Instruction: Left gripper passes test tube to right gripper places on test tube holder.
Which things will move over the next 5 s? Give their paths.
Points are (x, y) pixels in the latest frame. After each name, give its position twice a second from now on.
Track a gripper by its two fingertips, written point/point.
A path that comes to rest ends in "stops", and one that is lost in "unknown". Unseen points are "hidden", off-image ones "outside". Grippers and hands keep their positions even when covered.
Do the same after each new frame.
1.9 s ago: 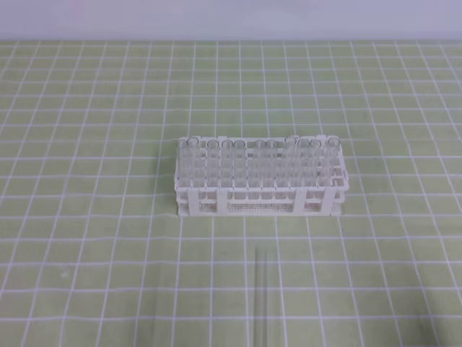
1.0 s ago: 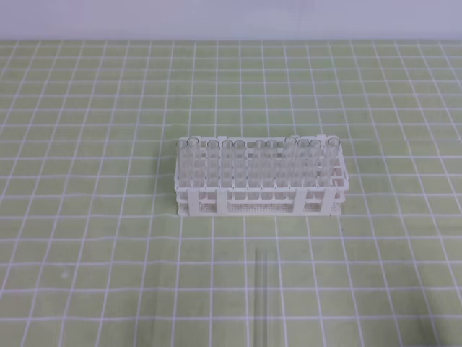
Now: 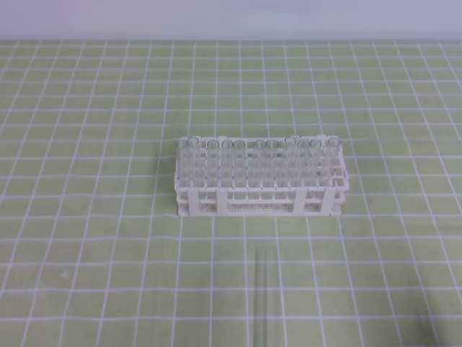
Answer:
clear glass test tube: (261, 299) (261, 299) (261, 299) (261, 299) (261, 299) (261, 299) (261, 299) (261, 299) (261, 299) (262, 299) (275, 263)
left gripper: outside outside outside (140, 279)/(152, 290) (238, 311)/(258, 325) (246, 329)/(278, 340) (249, 322)/(295, 337) (243, 335)/(287, 346) (244, 340)/(281, 346) (252, 342)/(272, 346) (255, 303)/(268, 313)

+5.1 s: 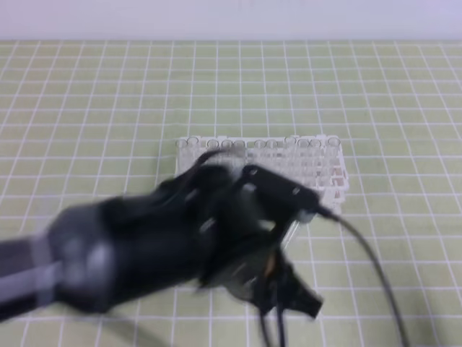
clear glass test tube: (278, 254) (276, 257) (276, 263) (275, 267) (279, 266) (296, 264) (308, 262) (328, 263) (353, 275) (369, 281) (382, 286)
left gripper: (256, 293)/(267, 305) (244, 288)/(258, 306) (242, 290)/(255, 308) (240, 291)/(253, 309) (245, 291)/(258, 309) (265, 288)/(278, 307) (278, 287)/(291, 306) (299, 288)/(312, 309) (327, 300)/(339, 321) (344, 305)/(356, 328) (358, 309)/(370, 333)
right gripper: outside outside outside outside outside outside (450, 234)/(461, 197) (426, 243)/(448, 201) (404, 252)/(429, 207) (398, 255)/(423, 209) (394, 260)/(417, 213)

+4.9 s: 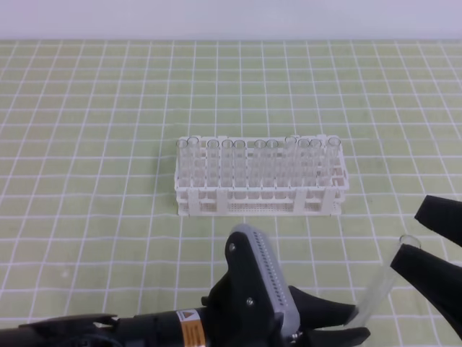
clear glass test tube: (381, 286) (385, 286) (388, 285) (388, 285) (387, 284) (388, 280) (389, 280) (389, 279) (390, 275) (398, 261) (407, 250)
left gripper: (357, 309)/(370, 333) (359, 309)/(372, 333) (365, 309)/(377, 333) (364, 309)/(376, 333) (363, 307)/(375, 331) (366, 305)/(378, 329) (367, 306)/(380, 329) (366, 300)/(382, 329) (359, 285)/(385, 328) (304, 246)/(332, 285) (138, 213)/(149, 228)
right gripper: (394, 258)/(419, 210) (391, 267)/(411, 224) (385, 275)/(405, 232) (368, 271)/(384, 227) (369, 269)/(383, 231) (373, 261)/(381, 236) (373, 260)/(382, 235) (374, 257)/(382, 233) (374, 252)/(383, 229) (383, 233)/(395, 213) (391, 220)/(405, 202)

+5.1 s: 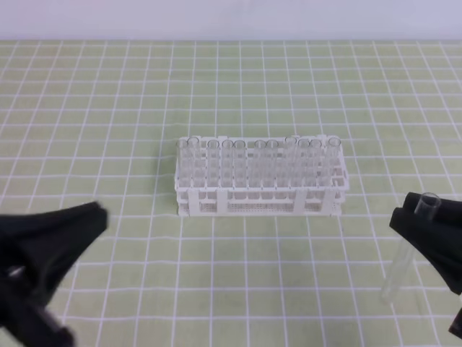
clear glass test tube: (409, 248) (421, 236) (426, 233) (427, 233) (461, 194) (442, 143) (390, 119) (358, 121) (355, 130) (352, 139) (350, 144)
left gripper: (100, 207)/(107, 217) (64, 276)/(74, 295) (64, 284)/(74, 302) stops
right gripper: (393, 218)/(406, 200) (403, 210)/(417, 192) (406, 206)/(422, 189) (409, 205)/(424, 187) (446, 149)/(461, 135) (435, 99)/(457, 89) (381, 81)/(401, 72) (346, 87)/(363, 78) (345, 96)/(361, 88) (343, 105)/(360, 98) (341, 109)/(358, 103)

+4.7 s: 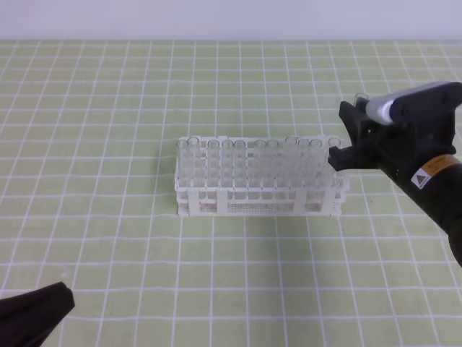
clear glass test tube: (351, 143) (350, 145) (348, 146) (347, 150) (345, 158) (343, 178) stops
right gripper: (342, 108)/(359, 102) (341, 110)/(357, 104) (340, 112)/(356, 105) (338, 116)/(354, 109) (335, 121)/(353, 113) (341, 114)/(365, 104) (380, 78)/(393, 71) outside outside outside outside

